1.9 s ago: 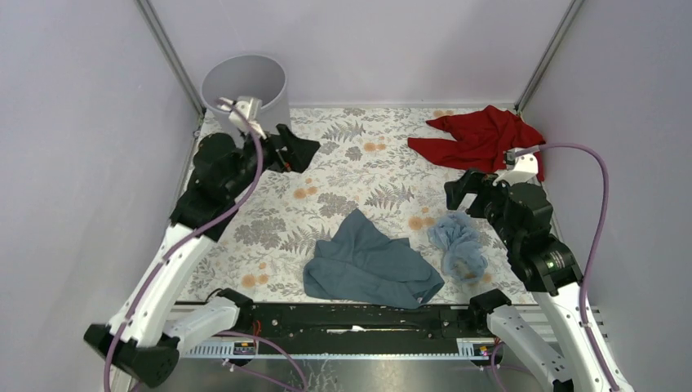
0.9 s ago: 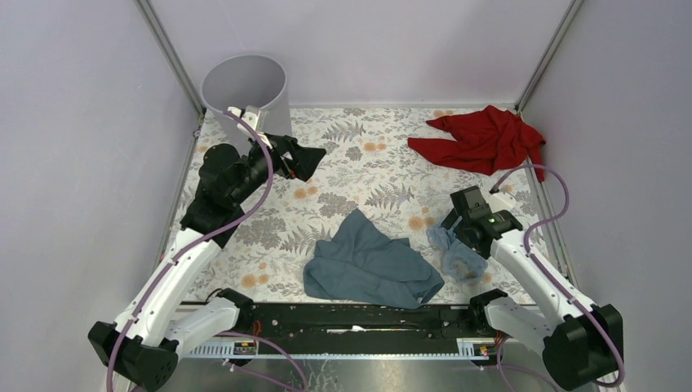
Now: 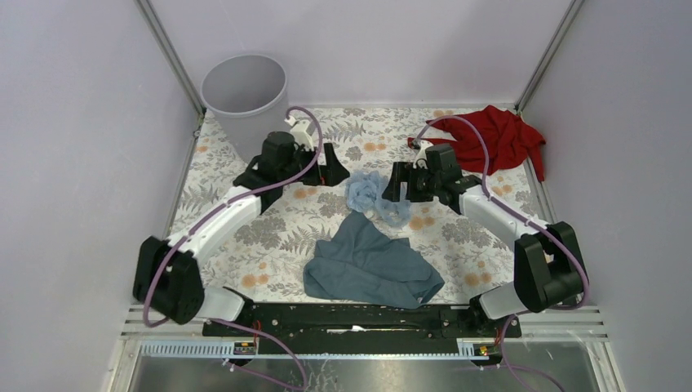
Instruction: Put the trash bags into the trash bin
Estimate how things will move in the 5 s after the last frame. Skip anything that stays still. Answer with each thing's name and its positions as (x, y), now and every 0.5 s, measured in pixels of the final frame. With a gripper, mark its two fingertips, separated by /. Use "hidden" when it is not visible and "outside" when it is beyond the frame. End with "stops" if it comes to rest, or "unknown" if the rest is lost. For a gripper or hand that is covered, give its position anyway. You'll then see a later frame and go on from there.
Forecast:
light blue plastic trash bag: (376, 196) (373, 192) (372, 187) (372, 185) (371, 189) (373, 195) (364, 176) (363, 165) (360, 163) (367, 179) (375, 197)
robot's left gripper: (325, 172)/(349, 173) (336, 188)/(358, 185) (344, 201)/(362, 196) (342, 197)/(354, 187) (344, 199)/(359, 187) (348, 196)/(358, 187) (325, 165)/(325, 165) (317, 151)/(317, 151) (321, 146)/(321, 146) (331, 159)/(331, 159) (340, 170)/(340, 170)
robot's right gripper: (384, 195)/(406, 195) (388, 217)/(410, 216) (388, 216)/(395, 214) (389, 223)/(389, 223) (376, 202)/(381, 200) (368, 211)/(368, 211) (412, 201)/(412, 201) (424, 200)/(424, 200) (394, 202)/(419, 204) (392, 174)/(417, 169) (371, 158)/(398, 144)

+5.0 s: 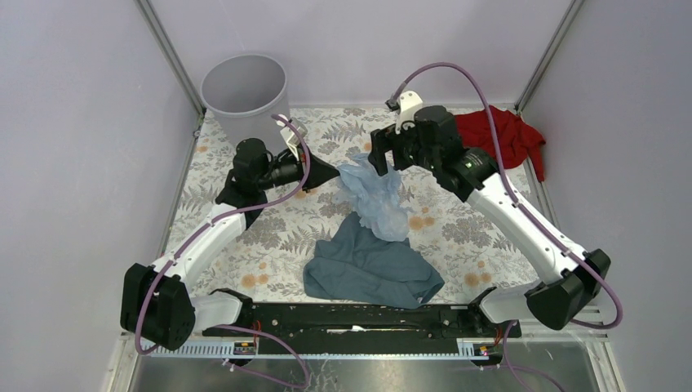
light blue plastic trash bag: (375, 197) (375, 196) (367, 182) (367, 189) (366, 199) (371, 198) (390, 175) (410, 154) (423, 137) (386, 178) (386, 186)
robot's left gripper: (340, 171)/(340, 171) (341, 172)/(341, 172) (334, 159)/(334, 159) (336, 165)/(336, 165) (337, 179)/(337, 179) (339, 182)/(339, 182) (324, 175)/(324, 175) (310, 162)/(332, 173) (304, 154)/(323, 146) (322, 180)/(334, 165) (338, 190)/(344, 181)
robot's right gripper: (369, 158)/(396, 145) (377, 150)/(382, 149) (408, 124)/(408, 124) (388, 149)/(410, 149) (378, 158)/(398, 156) (370, 170)/(370, 170) (430, 128)/(430, 128) (428, 104)/(428, 104) (372, 126)/(372, 126) (347, 186)/(347, 186) (344, 192)/(344, 192)

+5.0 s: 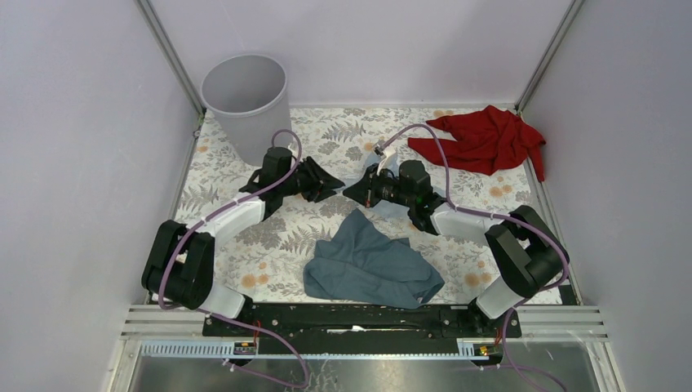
light blue plastic trash bag: (386, 186) (371, 191) (365, 194) (365, 196) (365, 196) (365, 195) (364, 194) (365, 135) (370, 68) (379, 122) (381, 115)
robot's left gripper: (339, 188)/(343, 184) (324, 185)/(324, 185) (315, 189)/(315, 189) (315, 200)/(322, 198) (302, 212)/(323, 208) (294, 214)/(318, 210) (297, 211)/(309, 206) (333, 89)/(333, 89) (326, 156)/(326, 156) (296, 63)/(296, 63) (327, 175)/(327, 175)
robot's right gripper: (343, 192)/(343, 192) (367, 206)/(392, 199) (408, 202)/(436, 204) (413, 212)/(417, 211) (414, 208)/(414, 208) (407, 207)/(420, 208) (404, 209)/(417, 210) (406, 98)/(406, 98) (401, 162)/(401, 162) (448, 65)/(448, 65) (405, 176)/(405, 176)

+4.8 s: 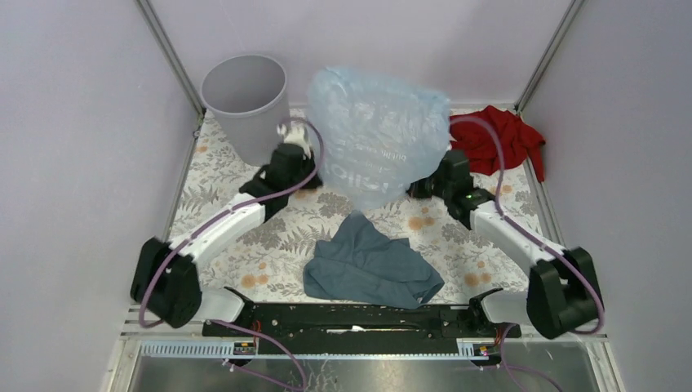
light blue plastic trash bag: (377, 135) (387, 74) (382, 109) (378, 145) (367, 152) (355, 150) (352, 167) (349, 184) (351, 182) (375, 186) (392, 192)
robot's left gripper: (323, 172)/(323, 172) (292, 95)/(292, 95) (324, 167)/(324, 167) (313, 153)/(313, 153) (292, 93)/(292, 93) (310, 192)/(310, 192) (352, 160)/(352, 160) (362, 152)/(362, 152) (346, 143)/(367, 144) (264, 93)/(298, 84) (276, 86)/(295, 85)
robot's right gripper: (401, 183)/(401, 183) (452, 91)/(452, 91) (403, 161)/(403, 161) (402, 160)/(402, 160) (413, 98)/(413, 98) (395, 194)/(395, 194) (366, 169)/(367, 168) (348, 174)/(363, 163) (364, 168)/(364, 168) (393, 166)/(393, 166) (402, 178)/(402, 178)

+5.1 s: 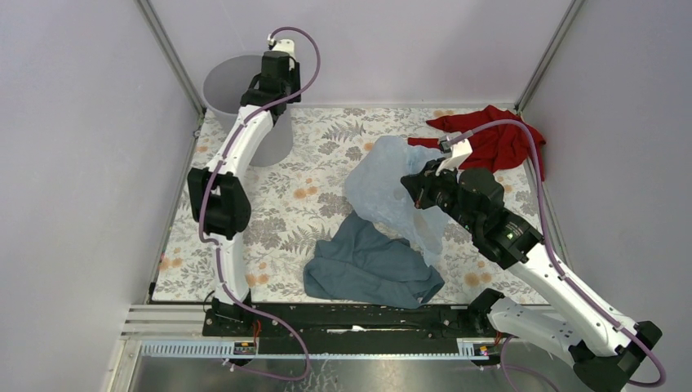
light blue plastic trash bag: (396, 193) (415, 193) (434, 193) (453, 170) (464, 119) (419, 95) (367, 93) (324, 94) (335, 105) (343, 116) (363, 139)
grey trash bin: (250, 109) (282, 129) (315, 149) (332, 159) stops
robot's left gripper: (283, 90)/(294, 90) (315, 99)/(316, 100) (373, 142)/(375, 143) (363, 140)/(387, 152) (318, 139)/(352, 157) (257, 161)/(291, 175) (250, 155)/(288, 163) (256, 141)/(296, 146) (265, 99)/(303, 95) (280, 93)/(304, 90) (337, 153)/(348, 154)
robot's right gripper: (403, 178)/(403, 178) (405, 175)/(405, 175) (456, 168)/(456, 168) (488, 160)/(488, 160) (444, 82)/(444, 82) (332, 37)/(332, 37) (361, 27)/(361, 27) (398, 62)/(398, 62) (385, 78)/(385, 78) (381, 84)/(381, 84) (357, 104)/(357, 104)

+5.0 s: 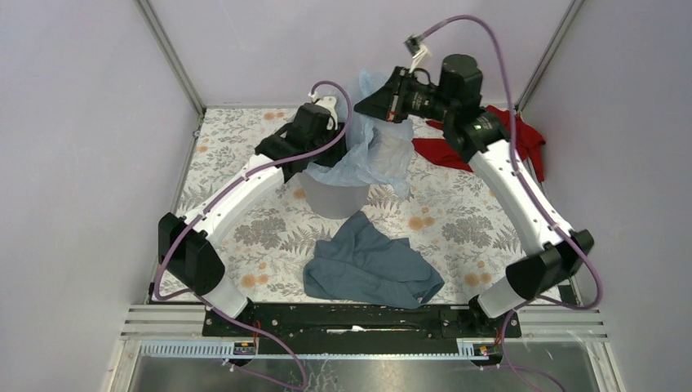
light blue plastic trash bag: (364, 141) (352, 146) (341, 140) (330, 134) (334, 133) (328, 144) (327, 149) (326, 152) (325, 154) (320, 151) (314, 145)
grey trash bin: (333, 158) (333, 158) (333, 158) (333, 158) (327, 161) (322, 167) stops
robot's left gripper: (336, 155)/(347, 156) (312, 140)/(339, 142) (259, 137)/(293, 134) (255, 151)/(289, 149) (318, 143)/(329, 142) (292, 150)/(318, 153) (307, 137)/(329, 135) (296, 141)/(325, 142) (272, 138)/(303, 142) (303, 144)/(328, 144) (305, 135)/(307, 135)
robot's right gripper: (355, 107)/(355, 107) (346, 120)/(346, 120) (301, 105)/(301, 105) (310, 90)/(310, 90) (337, 85)/(337, 85) (323, 114)/(323, 114) (314, 116)/(314, 116) (310, 112)/(310, 112) (310, 127)/(311, 127) (296, 116)/(297, 117) (304, 125)/(321, 129)

